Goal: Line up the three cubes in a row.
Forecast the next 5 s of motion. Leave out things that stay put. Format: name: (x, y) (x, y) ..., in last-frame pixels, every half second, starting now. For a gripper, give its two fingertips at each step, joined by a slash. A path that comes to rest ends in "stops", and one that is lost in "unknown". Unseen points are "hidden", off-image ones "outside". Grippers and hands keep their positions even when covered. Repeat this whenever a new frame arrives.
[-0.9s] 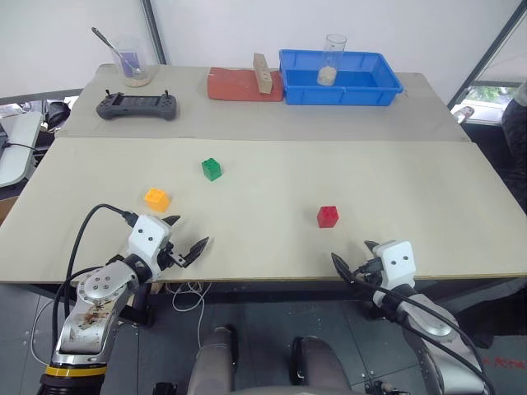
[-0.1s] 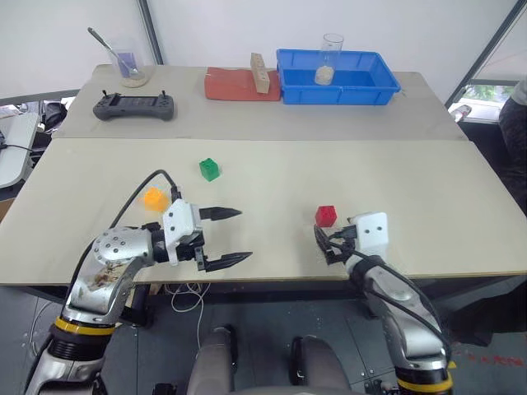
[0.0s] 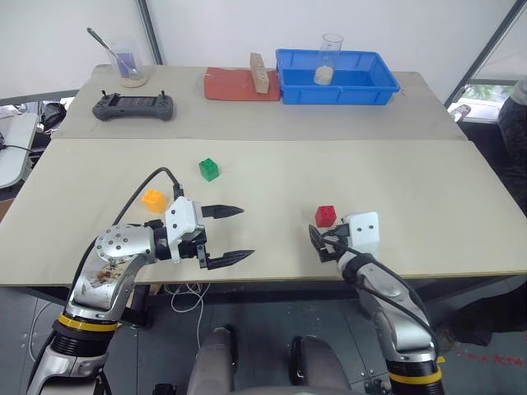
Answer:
red cube: (326, 216) (327, 213) (306, 207) (304, 236) (306, 241) (312, 242) stops
green cube: (209, 170) (207, 170) (204, 170) (206, 170) (207, 170) (213, 168) hidden hidden hidden (259, 204) (270, 241)
left gripper: (245, 211)/(255, 251) (245, 205)/(258, 245) (233, 223)/(251, 257) (232, 233)/(251, 269) (235, 237)/(250, 274) (204, 200)/(233, 212) (201, 178)/(229, 180) (206, 171)/(226, 172) (216, 174)/(231, 176) (250, 205)/(259, 216) (264, 236)/(266, 251)
right gripper: (309, 224)/(343, 219) (316, 220)/(338, 215) (298, 216)/(310, 205) (301, 246)/(307, 229) (311, 256)/(310, 229) (295, 245)/(305, 213) (287, 235)/(305, 204) (290, 226)/(312, 197) (296, 224)/(318, 195) (311, 239)/(328, 206) (317, 257)/(328, 220)

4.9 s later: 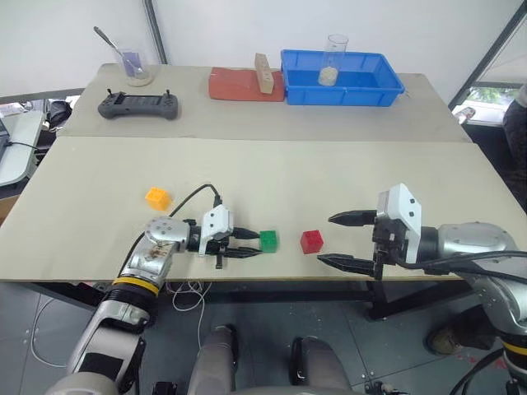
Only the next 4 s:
green cube: (268, 241) (282, 242) stops
yellow cube: (158, 198) (157, 199) (154, 200) (159, 199) (167, 197) (192, 206) (238, 234) (248, 240) (249, 240)
left gripper: (261, 236)/(263, 251) (274, 237)/(277, 253) (228, 211)/(247, 232) (139, 192)/(175, 205) (145, 193)/(174, 201) (186, 204)/(203, 213) (238, 227)/(245, 245) (252, 230)/(256, 255) (238, 217)/(240, 250)
right gripper: (316, 257)/(328, 220) (318, 257)/(329, 220) (305, 246)/(315, 208) (283, 235)/(293, 196) (282, 232)/(294, 194) (290, 233)/(302, 196) (301, 237)/(314, 199) (303, 239)/(317, 200) (306, 232)/(319, 193)

